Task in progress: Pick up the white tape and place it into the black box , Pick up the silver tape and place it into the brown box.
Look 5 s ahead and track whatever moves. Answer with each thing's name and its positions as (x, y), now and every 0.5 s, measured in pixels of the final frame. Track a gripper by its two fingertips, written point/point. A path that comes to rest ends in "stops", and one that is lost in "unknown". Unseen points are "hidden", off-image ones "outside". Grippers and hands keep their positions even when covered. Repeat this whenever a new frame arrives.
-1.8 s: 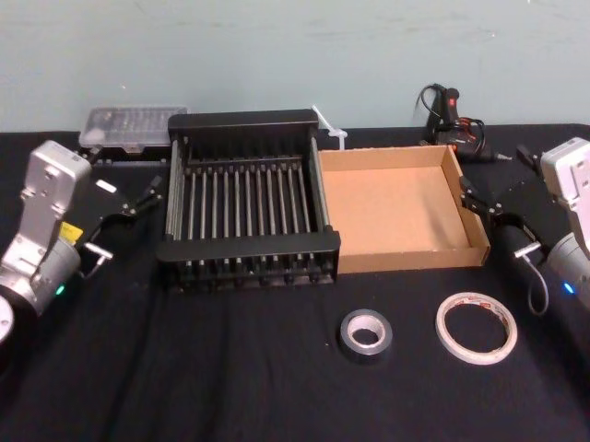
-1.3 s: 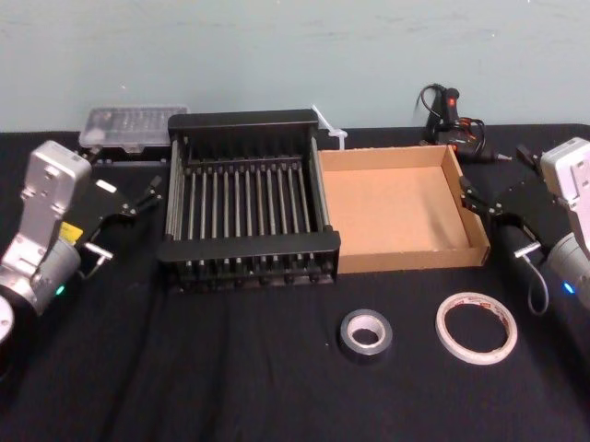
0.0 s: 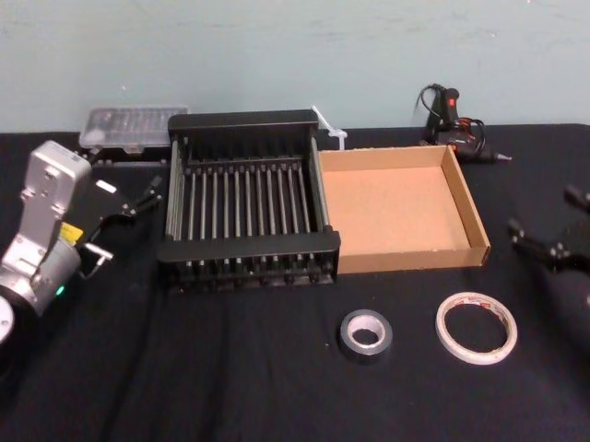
robot's right gripper: (517, 226)/(572, 200) (506, 284)/(555, 256) (490, 305)/(536, 277) (480, 313)/(525, 286) (476, 317)/(520, 291) (476, 318)/(521, 292) (476, 318)/(521, 292) (483, 313)/(512, 296) (496, 307)/(504, 303) (499, 307)/(503, 304) (499, 299)/(504, 296)

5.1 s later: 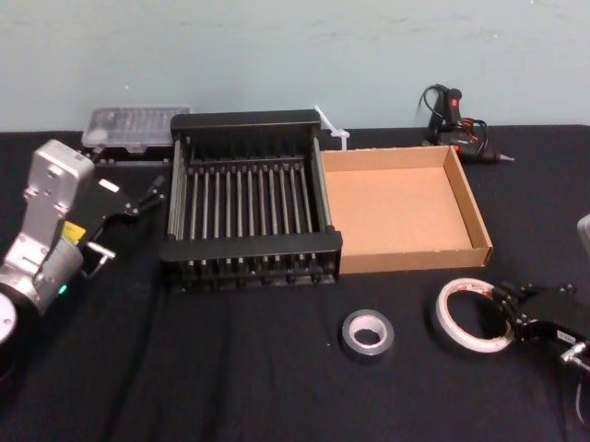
white tape roll: (476, 316) (478, 278) (459, 243) (418, 216) (374, 194) (337, 183) (312, 178) (287, 173) (289, 192) (282, 219) (282, 219)
robot's right gripper: (501, 293)/(505, 291) (509, 256)/(513, 254) (487, 222)/(492, 220) (445, 191)/(449, 188) (398, 167)/(402, 164) (356, 157)/(360, 154) (325, 153)/(328, 149) (308, 147)/(311, 143) (307, 148)/(314, 141) (296, 155)/(321, 133) (290, 163)/(329, 127)

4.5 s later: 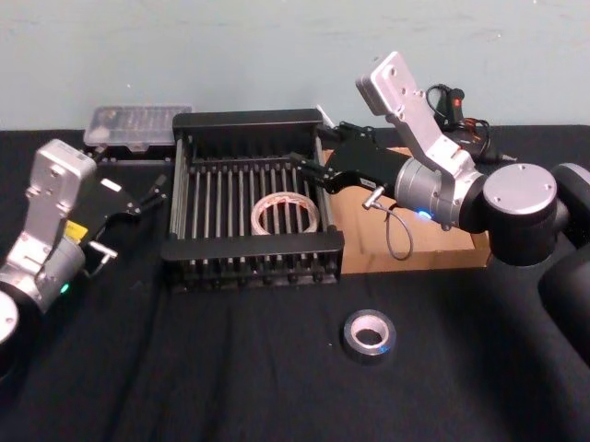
robot's right gripper: (296, 155)/(321, 133) (290, 163)/(329, 127) (317, 154)/(358, 118) (362, 205)/(401, 163) (381, 274)/(416, 231) (379, 312)/(411, 270) (369, 319)/(401, 280) (366, 325)/(398, 286) stops

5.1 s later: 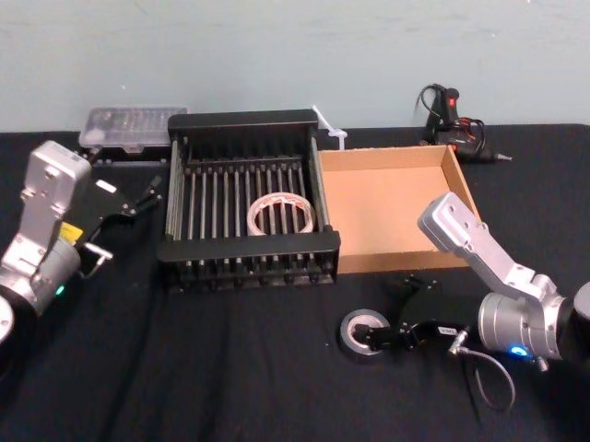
silver tape roll: (366, 336) (366, 335) (367, 331) (371, 328) (381, 306) (400, 255) (415, 215) (414, 211) (410, 227) stops
robot's right gripper: (364, 328)/(395, 290) (366, 324)/(393, 292) (374, 315)/(386, 301) (379, 311)/(384, 305) (382, 297)/(388, 290) (409, 232)/(416, 226) (425, 200)/(432, 195) (424, 198)/(432, 194) (419, 200)/(434, 192) (408, 206)/(442, 187) (404, 209)/(448, 184)

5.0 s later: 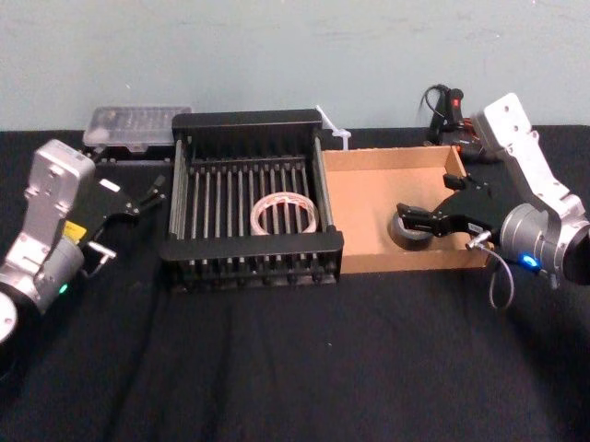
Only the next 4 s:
robot's right gripper: (405, 208)/(449, 183) (436, 179)/(487, 157) (464, 192)/(518, 172) stops

